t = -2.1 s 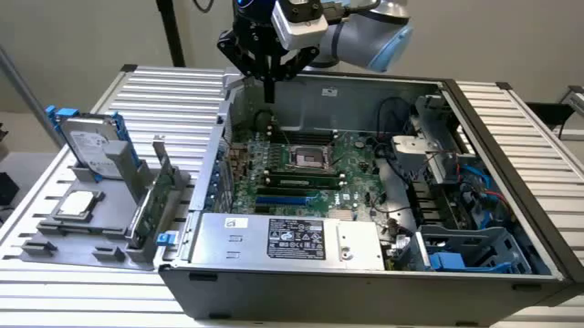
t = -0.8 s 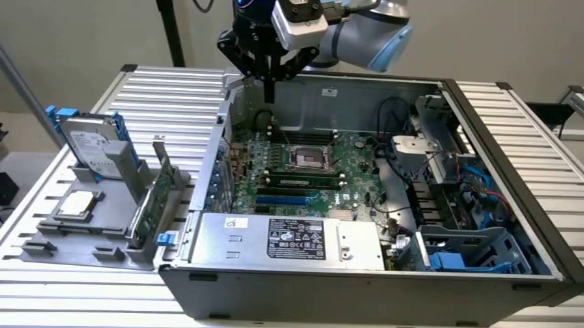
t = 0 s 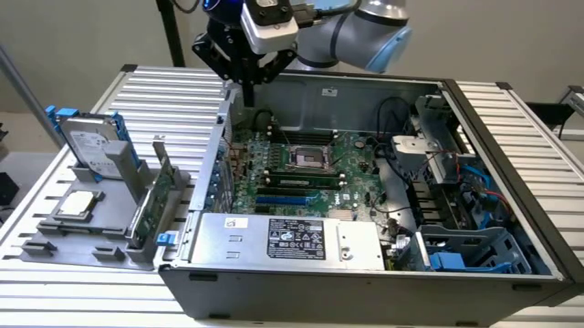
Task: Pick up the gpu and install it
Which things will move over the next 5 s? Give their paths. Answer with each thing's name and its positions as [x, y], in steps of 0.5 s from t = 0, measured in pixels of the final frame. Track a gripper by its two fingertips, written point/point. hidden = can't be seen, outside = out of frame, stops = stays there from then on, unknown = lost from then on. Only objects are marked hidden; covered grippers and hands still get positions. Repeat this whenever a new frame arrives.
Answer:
gripper: [237, 131]/[237, 131] [223, 133]/[222, 133] [207, 135]/[207, 135] [191, 138]/[190, 138] [173, 140]/[173, 140] [155, 142]/[155, 142] [136, 143]/[136, 143] [116, 144]/[116, 144] [97, 146]/[96, 146] stops

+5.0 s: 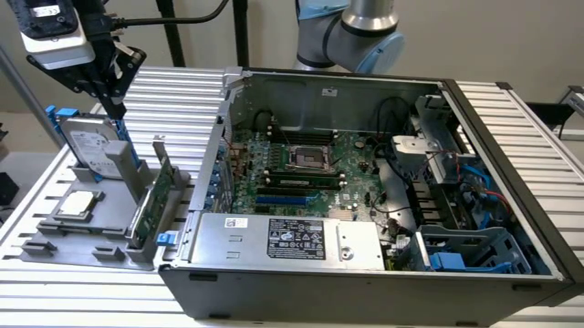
gripper: [95, 146]/[95, 146] [95, 146]/[95, 146] [92, 148]/[91, 148] [92, 153]/[85, 153] [101, 160]/[74, 159] [106, 166]/[71, 165] [107, 172]/[72, 171] [108, 177]/[74, 177] [109, 184]/[75, 184] [109, 191]/[76, 191] [113, 198]/[80, 198]

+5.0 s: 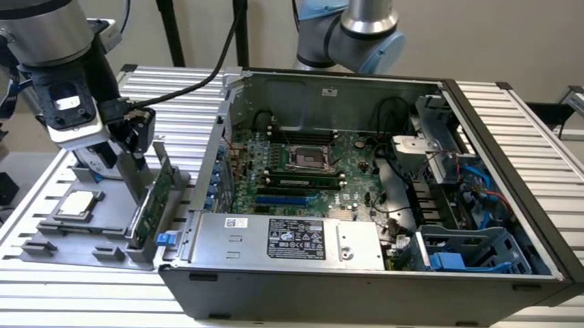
gripper: [113, 198]/[80, 198] [119, 203]/[86, 203] [121, 207]/[89, 208] [122, 212]/[90, 212] [123, 217]/[92, 217] [124, 222]/[93, 222] [125, 226]/[94, 227] [125, 231]/[95, 231] [126, 235]/[97, 235] stops

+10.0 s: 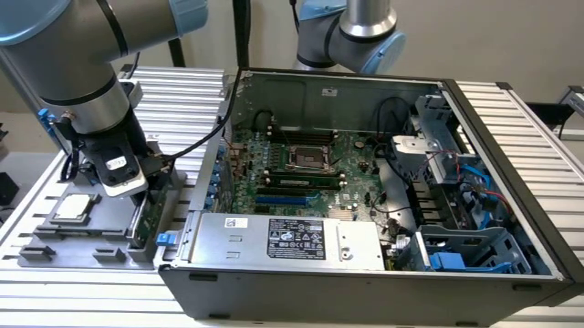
green graphics card: [149, 200] [148, 198] [148, 196] [147, 194] [147, 192] [146, 191] [144, 187] [141, 183] [137, 180] [134, 176] [137, 169]
gripper: [121, 237]/[108, 238] [120, 236]/[108, 238] [120, 235]/[107, 236] [120, 233]/[107, 235] [119, 232]/[106, 233] [119, 231]/[106, 232] [119, 230]/[106, 231] [117, 225]/[104, 226] [115, 215]/[102, 216] [113, 204]/[99, 205] [115, 192]/[101, 193]

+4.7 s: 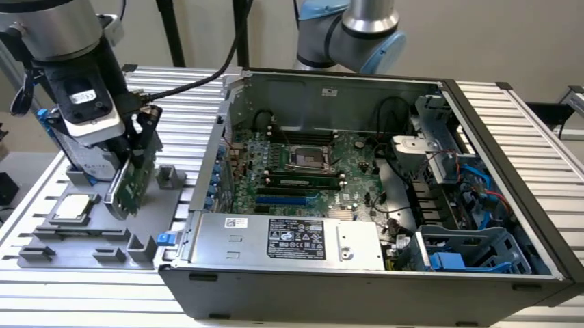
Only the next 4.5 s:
green graphics card: [133, 174] [139, 166] [145, 157] [156, 149] [171, 142] [185, 134] [201, 130] [220, 132] [240, 134] [259, 136]
gripper: [113, 199]/[99, 200] [118, 188]/[103, 188] [131, 175]/[116, 175] [148, 161]/[133, 161] [166, 147]/[151, 147] [185, 139]/[170, 139] [204, 139]/[190, 139] [223, 139]/[209, 139] [240, 141]/[227, 141] [257, 145]/[245, 145]

